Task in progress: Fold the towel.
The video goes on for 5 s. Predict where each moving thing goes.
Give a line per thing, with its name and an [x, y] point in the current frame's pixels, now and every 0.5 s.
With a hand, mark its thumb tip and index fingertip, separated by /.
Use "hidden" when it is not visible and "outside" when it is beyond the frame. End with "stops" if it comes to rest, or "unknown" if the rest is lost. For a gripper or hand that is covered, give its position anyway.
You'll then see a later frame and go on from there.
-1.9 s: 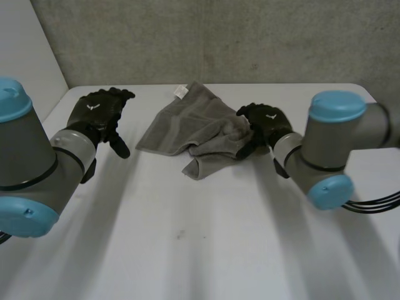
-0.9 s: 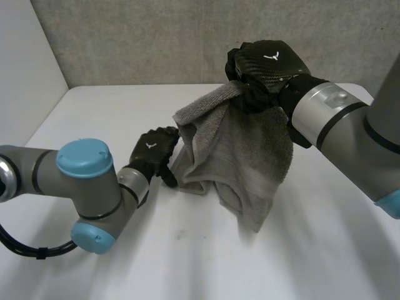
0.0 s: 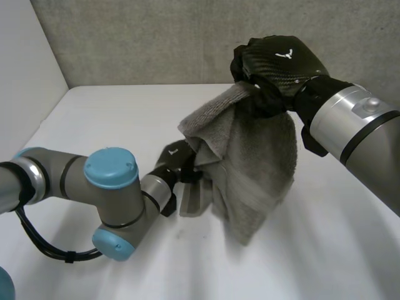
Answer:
gray towel: [238, 159] [213, 149] [209, 184] [196, 180] [191, 179] [208, 151] [220, 170] [209, 149] [199, 152] [193, 154] [191, 157]
left black robot hand: [199, 177]/[201, 157] [142, 153]/[149, 122] [150, 178]/[162, 150] [139, 140]/[154, 110] [135, 133]/[150, 102] [104, 97]/[123, 64] [117, 137]/[130, 109] [124, 109]/[129, 83] [116, 150]/[126, 123] [108, 172]/[120, 143] [98, 171]/[111, 139]
right black robot hand: [251, 107]/[238, 81] [277, 102]/[268, 82] [273, 128]/[270, 85] [260, 182]/[265, 140] [244, 184]/[250, 162] [275, 113]/[277, 95] [277, 136]/[270, 118] [276, 110]/[270, 88] [276, 160]/[271, 138] [281, 187]/[275, 163] [291, 189]/[282, 160]

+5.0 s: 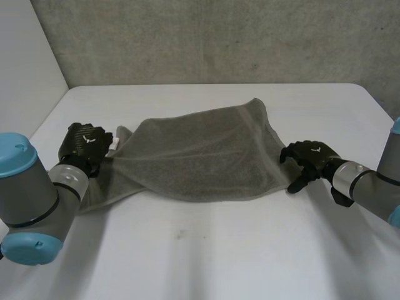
gray towel: [191, 157] [192, 158] [193, 159] [193, 159] [197, 163] [208, 168] [217, 172] stops
left black robot hand: [98, 171]/[111, 139] [99, 173]/[113, 139] [97, 177]/[113, 141] [97, 181]/[113, 144] [94, 194]/[111, 151] [97, 222]/[117, 175] [107, 246]/[130, 204] [113, 235]/[131, 201] [116, 231]/[131, 204] [116, 237]/[133, 208] [116, 239]/[134, 209]
right black robot hand: [291, 189]/[282, 160] [294, 185]/[285, 157] [293, 178]/[289, 156] [291, 172]/[289, 155] [308, 169]/[305, 154] [331, 175]/[329, 160] [346, 187]/[343, 170] [343, 190]/[340, 172] [341, 191]/[338, 173] stops

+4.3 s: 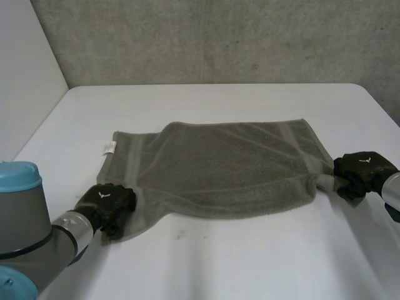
gray towel: [217, 172] [217, 172] [218, 173] [221, 176] [223, 178] [224, 179] [224, 179] [224, 178] [224, 175] [224, 177] [239, 179]
left black robot hand: [116, 236]/[132, 208] [116, 238]/[134, 208] [110, 231]/[128, 203] [95, 212]/[111, 188] [80, 192]/[94, 173] [81, 178]/[95, 155] [94, 168]/[109, 134] [106, 157]/[122, 114] [106, 169]/[125, 119] [106, 203]/[127, 154] [105, 203]/[127, 153]
right black robot hand: [341, 192]/[338, 174] [340, 192]/[337, 174] [346, 190]/[342, 172] [362, 185]/[355, 166] [377, 180]/[368, 161] [373, 171]/[365, 148] [357, 159]/[351, 129] [341, 147]/[338, 111] [340, 161]/[334, 118] [346, 199]/[335, 166] [368, 179]/[362, 159]

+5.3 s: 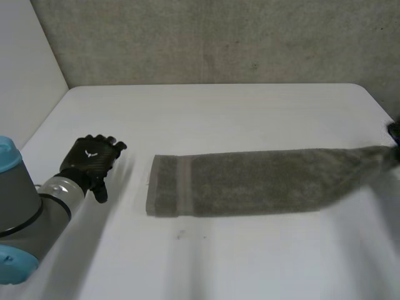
gray towel: [261, 182] [211, 182] [214, 185] [220, 192] [216, 198] [202, 204] [204, 204] [204, 204] [204, 204] [204, 200] [204, 182]
left black robot hand: [102, 199]/[124, 147] [101, 178]/[119, 118] [160, 188]/[177, 133] [150, 194]/[168, 135] [143, 191]/[160, 130] [149, 188]/[163, 128] [183, 216]/[188, 160] [162, 177]/[169, 111] [107, 123]/[111, 41] [95, 108]/[104, 23] [99, 110]/[110, 26]
right black robot hand: [398, 157]/[391, 134] [174, 214]/[149, 192] [260, 204]/[246, 157] [265, 188]/[250, 152] [249, 191]/[228, 156] [214, 216]/[187, 171] [233, 205]/[216, 160] [256, 152]/[244, 98] [299, 116]/[300, 53] [311, 107]/[313, 40] [309, 104]/[309, 36]
human hand: outside outside outside outside outside outside outside outside [268, 147]/[261, 147] [221, 158]/[215, 155] [209, 143]/[205, 141]

